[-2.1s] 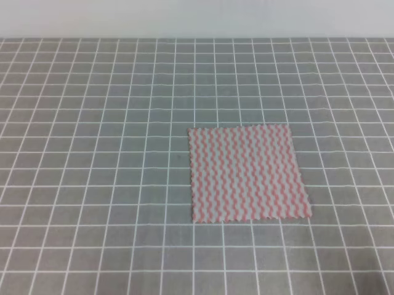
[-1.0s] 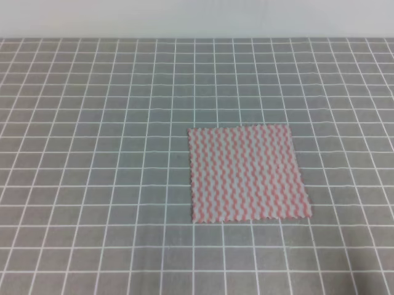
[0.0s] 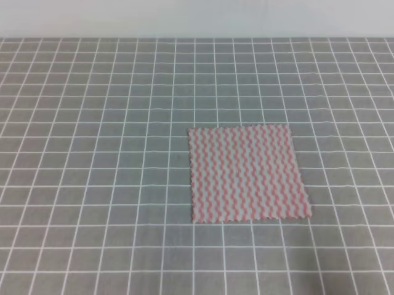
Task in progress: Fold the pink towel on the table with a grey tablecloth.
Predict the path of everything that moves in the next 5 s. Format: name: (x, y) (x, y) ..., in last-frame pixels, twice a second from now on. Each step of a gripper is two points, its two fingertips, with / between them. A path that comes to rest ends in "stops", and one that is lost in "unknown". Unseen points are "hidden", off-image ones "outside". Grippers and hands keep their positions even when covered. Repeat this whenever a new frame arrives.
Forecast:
pink zigzag towel: (247, 174) (247, 174) (247, 174) (247, 174) (247, 174) (247, 174) (246, 173) (244, 170) (241, 166) (239, 163) (239, 161)
left gripper: outside outside (134, 163)/(130, 151) (170, 159)/(172, 151) (173, 172)/(177, 163) (184, 178)/(194, 165) (195, 185)/(210, 170) (206, 203)/(219, 187) (218, 221)/(229, 203) (224, 233)/(233, 215) (213, 218)/(215, 208)
right gripper: outside outside outside (318, 181)/(331, 199) (291, 185)/(304, 205) (288, 182)/(303, 201) (285, 177)/(301, 195) (282, 161)/(296, 178) (278, 145)/(292, 161) (276, 132)/(289, 147) (276, 132)/(289, 147)

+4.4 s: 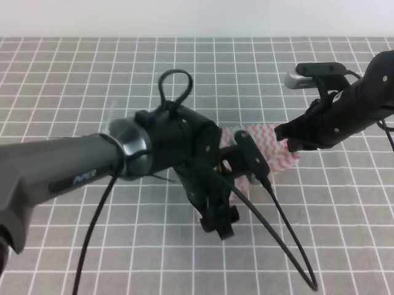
pink zigzag towel: (239, 163) (239, 162) (239, 160) (240, 153) (242, 151) (243, 149) (243, 147) stops
left gripper: (227, 235)/(236, 216) (215, 221)/(219, 209) (203, 207)/(201, 202) (198, 176)/(195, 171) (199, 163)/(197, 158) (200, 157)/(197, 152) (199, 150)/(197, 145) (199, 148)/(196, 143) (198, 147)/(196, 142) stops
right gripper: (276, 132)/(289, 147) (276, 132)/(289, 147) (276, 132)/(289, 147) (274, 132)/(288, 147) (273, 132)/(287, 147) (272, 127)/(286, 140) (271, 129)/(286, 141) (270, 129)/(285, 141) (270, 129)/(285, 140) (269, 127)/(285, 137) (269, 125)/(284, 135)

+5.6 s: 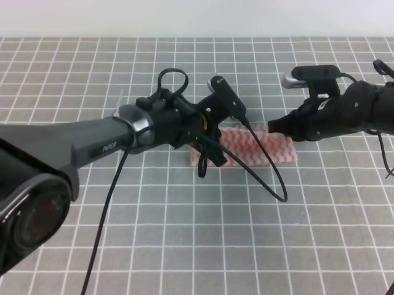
pink zigzag towel: (243, 145) (243, 144) (243, 143) (242, 143) (242, 144) (242, 144) (241, 144) (240, 144) (226, 143) (219, 143) (215, 143)
left gripper: (199, 146)/(196, 141) (202, 146)/(203, 135) (207, 148)/(212, 129) (210, 155)/(215, 141) (213, 161)/(217, 152) (214, 165)/(219, 159) (214, 166)/(219, 159) (214, 166)/(219, 159) (206, 152)/(211, 145) (171, 85)/(175, 76) (171, 86)/(176, 76)
right gripper: (268, 126)/(284, 135) (270, 124)/(287, 134) (272, 123)/(291, 135) (274, 128)/(289, 142) (277, 133)/(287, 149) (277, 135)/(285, 153) (274, 133)/(283, 151) (271, 132)/(281, 150) (242, 117)/(248, 134) (221, 116)/(225, 133) (203, 130)/(206, 149)

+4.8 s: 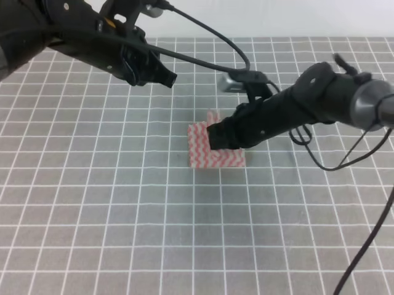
left gripper: (171, 85)/(176, 76) (171, 86)/(176, 76) (171, 88)/(175, 77) (171, 88)/(175, 79) (172, 89)/(177, 79) (212, 148)/(217, 141) (209, 164)/(215, 157) (182, 72)/(177, 52) (63, 155)/(70, 93) outside outside
right gripper: (208, 129)/(212, 147) (195, 132)/(198, 151) (192, 126)/(185, 147) (201, 135)/(199, 157) (211, 112)/(207, 130) (230, 125)/(233, 146) (232, 108)/(235, 124) (249, 11)/(276, 24) (311, 15)/(326, 34) (327, 78)/(340, 141) (339, 103)/(366, 178)

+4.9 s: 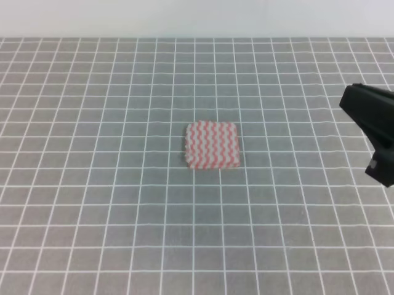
right gripper: (344, 95)/(368, 171) (322, 132)/(355, 205) (300, 169)/(342, 240) (302, 178)/(341, 252) (351, 155)/(371, 235) outside outside outside outside outside outside

